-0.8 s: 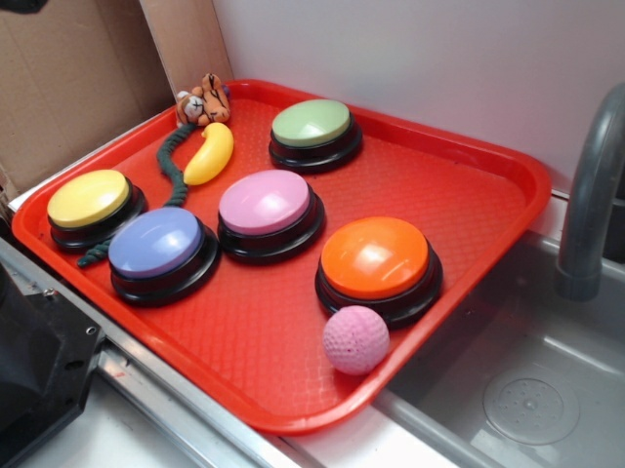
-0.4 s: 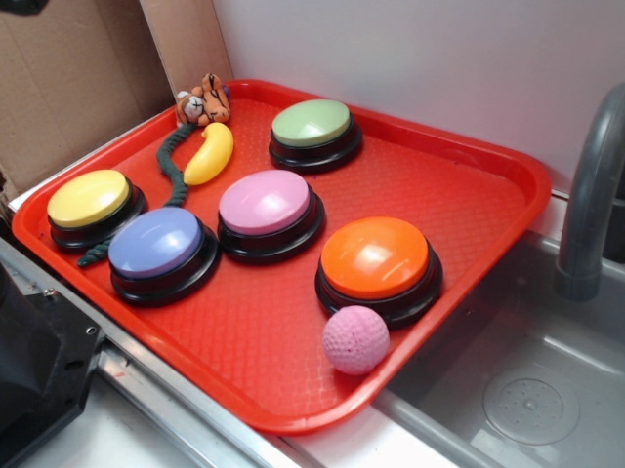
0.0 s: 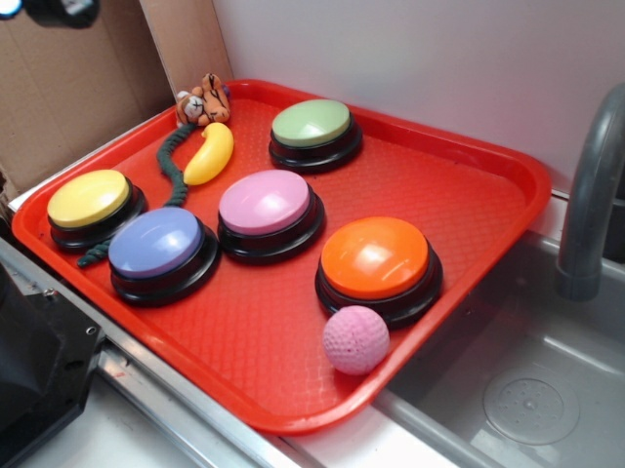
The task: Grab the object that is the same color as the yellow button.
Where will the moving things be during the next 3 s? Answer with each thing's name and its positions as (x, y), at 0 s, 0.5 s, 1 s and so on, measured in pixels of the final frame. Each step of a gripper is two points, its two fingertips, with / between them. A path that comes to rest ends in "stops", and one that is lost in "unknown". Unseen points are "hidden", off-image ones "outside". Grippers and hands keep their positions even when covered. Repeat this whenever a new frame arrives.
yellow toy banana: (211, 154) (211, 154) (211, 154) (208, 153) (202, 146) (189, 132) (177, 118)
robot's right gripper: (24, 23)/(83, 30) (84, 54)/(147, 50) (141, 114)/(200, 116) (175, 159)/(225, 158) (187, 162)/(231, 164) (192, 165)/(223, 166) (178, 131)/(212, 128)

